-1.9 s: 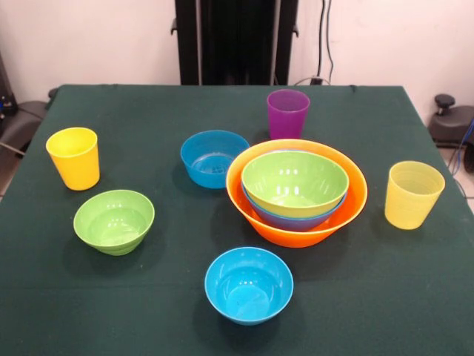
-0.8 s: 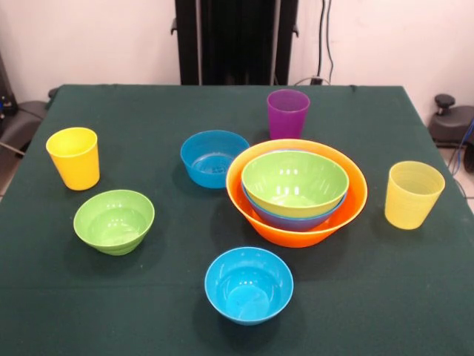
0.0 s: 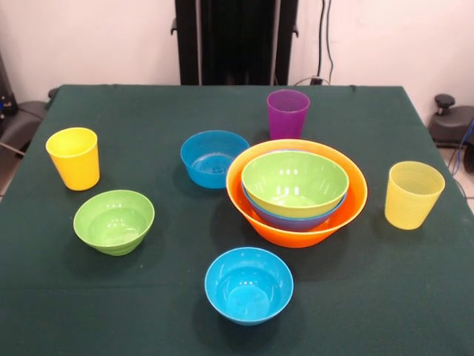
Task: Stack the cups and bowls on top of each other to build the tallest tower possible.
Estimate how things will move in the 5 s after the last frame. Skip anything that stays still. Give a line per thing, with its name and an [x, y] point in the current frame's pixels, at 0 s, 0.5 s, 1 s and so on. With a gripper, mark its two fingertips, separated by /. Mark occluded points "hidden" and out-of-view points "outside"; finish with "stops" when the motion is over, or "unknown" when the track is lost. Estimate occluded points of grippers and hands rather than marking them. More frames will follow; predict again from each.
gripper: outside outside outside [49, 32]/[49, 32] [105, 41]/[105, 41] [111, 63]/[111, 63] [68, 87]/[68, 87] [65, 89]/[65, 89] [84, 99]/[84, 99] [79, 100]/[79, 100] [65, 108]/[65, 108]

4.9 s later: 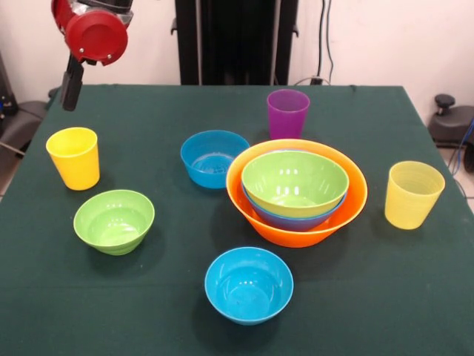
gripper: [69, 105]/[69, 105] [65, 113]/[65, 113] [81, 130]/[81, 130] [86, 139]/[86, 139] [84, 139]/[84, 139] [77, 139]/[77, 139] [67, 133]/[67, 133] [40, 109]/[40, 109] [20, 100]/[17, 84] [15, 95]/[12, 80] [18, 98]/[15, 82]

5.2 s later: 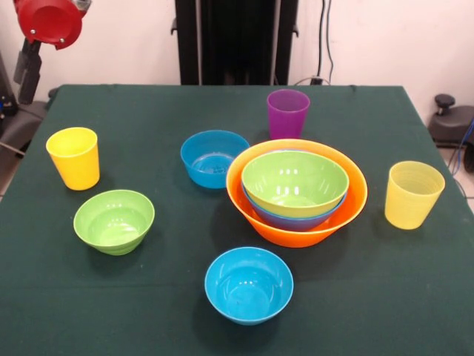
gripper: [26, 101]/[22, 85] [51, 111]/[47, 95] [58, 115]/[53, 99] [65, 129]/[60, 113] [75, 144]/[69, 128] [75, 146]/[69, 129] [62, 145]/[58, 128] [64, 148]/[59, 131] [93, 168]/[87, 150] [103, 175]/[96, 157] [90, 168]/[90, 168]

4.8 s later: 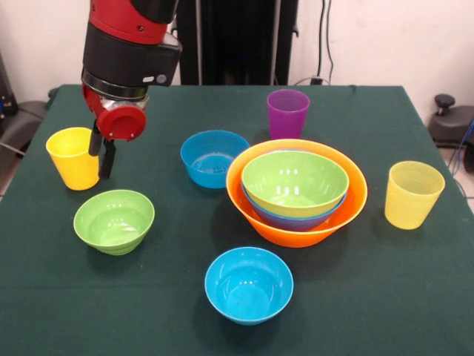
gripper: [100, 174]/[94, 159] [85, 166]/[85, 166] [79, 163]/[76, 156] [76, 164]/[70, 147] [75, 170]/[69, 153] [80, 173]/[74, 157] [87, 138]/[82, 123] [78, 95]/[75, 80] [65, 97]/[64, 82] [73, 111]/[71, 95] [75, 130]/[72, 115]

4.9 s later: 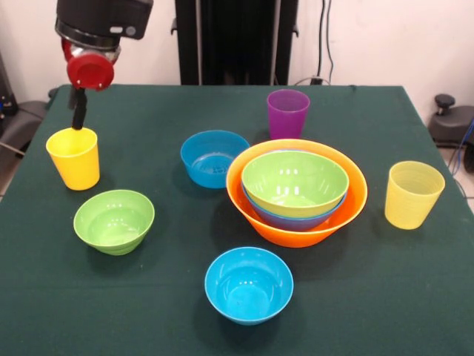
gripper: [77, 126]/[74, 111] [73, 148]/[70, 133] [75, 161]/[71, 146] [71, 167]/[68, 151] [65, 168]/[61, 152] [58, 168]/[55, 153] [53, 171]/[50, 156] [51, 169]/[50, 154] [52, 167]/[52, 153] [54, 170]/[55, 157] [54, 177]/[58, 164]

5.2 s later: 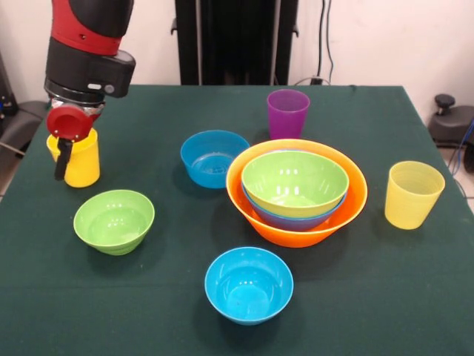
bright yellow cup: [75, 155] [81, 152] [84, 151] [84, 151] [84, 151] [84, 151] [84, 151] [84, 151] [82, 150] [79, 149] [79, 148]
gripper: [60, 177]/[65, 164] [80, 170]/[84, 157] [103, 147]/[106, 132] [99, 129]/[102, 115] [94, 135]/[96, 121] [90, 154]/[91, 140] [88, 168]/[88, 154] [84, 169]/[84, 155] [84, 161]/[84, 161] [83, 160]/[83, 160] [75, 146]/[75, 146]

